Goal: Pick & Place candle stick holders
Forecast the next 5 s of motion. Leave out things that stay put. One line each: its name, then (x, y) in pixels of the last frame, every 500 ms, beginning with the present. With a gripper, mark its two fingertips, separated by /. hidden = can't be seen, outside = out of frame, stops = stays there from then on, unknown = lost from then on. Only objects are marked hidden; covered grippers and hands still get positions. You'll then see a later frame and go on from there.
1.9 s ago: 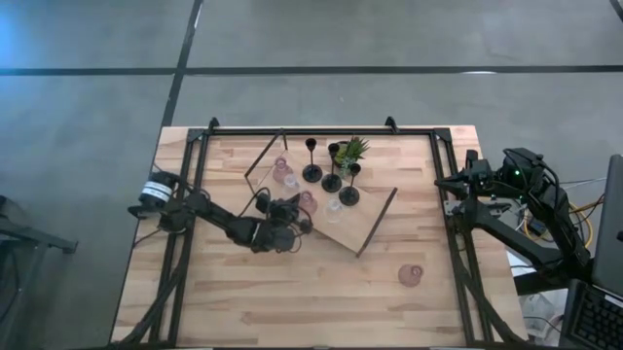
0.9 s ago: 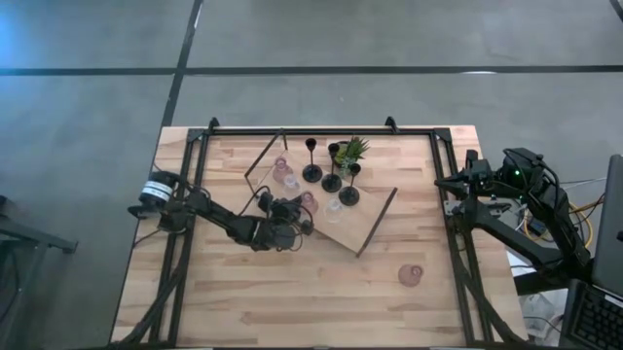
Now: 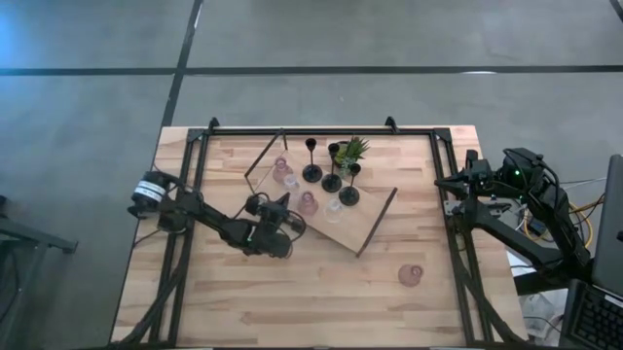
robot's left gripper: (289, 193)/(289, 193) (283, 188)/(283, 188) (285, 185)/(285, 185) (288, 184)/(288, 184) (285, 193)/(285, 193) (280, 218)/(281, 219) (258, 231)/(258, 232) (248, 234)/(248, 235) stops
robot's right gripper: (434, 183)/(434, 183) (434, 183)/(434, 183) (434, 183)/(434, 183) (434, 183)/(434, 183) (434, 183)/(434, 183) (434, 183)/(434, 183) (434, 183)/(434, 183) (434, 182)/(434, 182) (445, 159)/(445, 159) (452, 159)/(452, 159) (431, 175)/(431, 175)

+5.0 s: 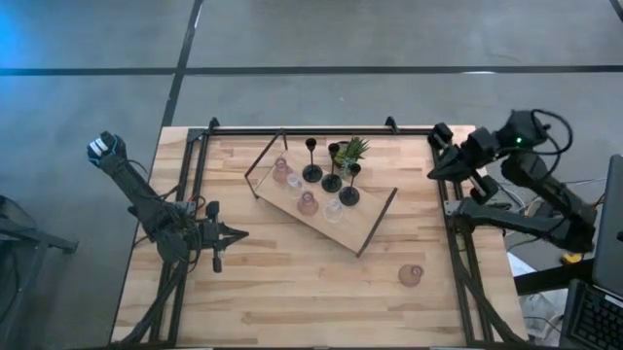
robot's right gripper: (431, 175)/(431, 175) (382, 163)/(382, 163) (328, 210)/(328, 210) (389, 253)/(389, 253) (421, 280)/(421, 279) (419, 281)/(425, 271) (412, 282)/(419, 271) (410, 281)/(416, 271) (414, 283)/(414, 282) (417, 279)/(418, 278) (399, 247)/(399, 247)

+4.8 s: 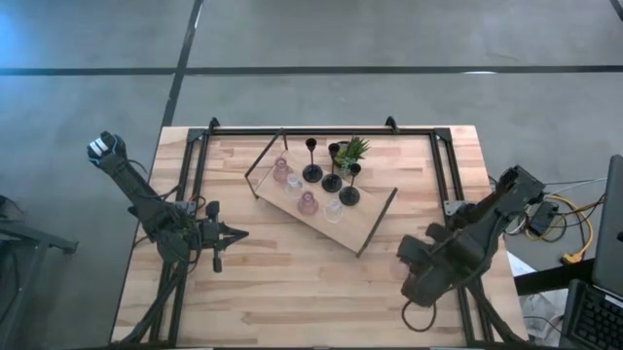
pink glass candlestick holder: (406, 267) hidden hidden hidden hidden (360, 213) (359, 214) (359, 214) (359, 214) (359, 214) hidden
robot's right gripper: (415, 266)/(415, 266) (379, 219)/(380, 218) (360, 201)/(360, 200) (364, 206)/(364, 206) (362, 211)/(362, 210) (361, 214)/(361, 214) (360, 214)/(360, 214) (361, 214)/(361, 213) (360, 217)/(362, 212) (358, 220)/(361, 209) (356, 221)/(360, 206)

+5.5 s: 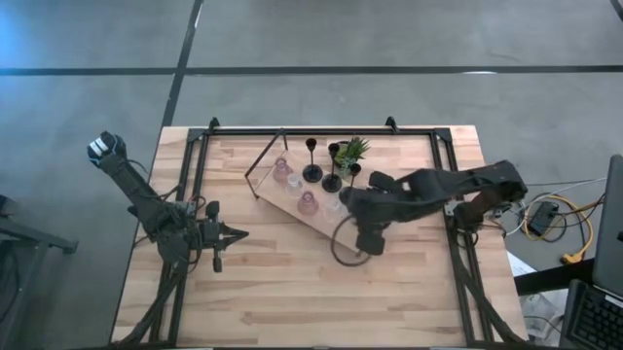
robot's right gripper: (356, 223)/(359, 209) (393, 231)/(393, 230) (401, 260)/(401, 260) (391, 260)/(391, 260) (387, 240)/(387, 240) (389, 221)/(389, 221) (396, 209)/(396, 208) (399, 207)/(399, 207) (398, 213)/(398, 213) stops

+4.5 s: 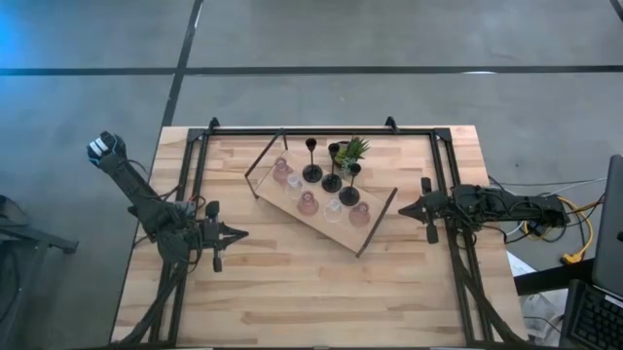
robot's left gripper: (248, 232)/(248, 233) (247, 234)/(248, 235) (249, 219)/(249, 220) (250, 211)/(250, 212) stops

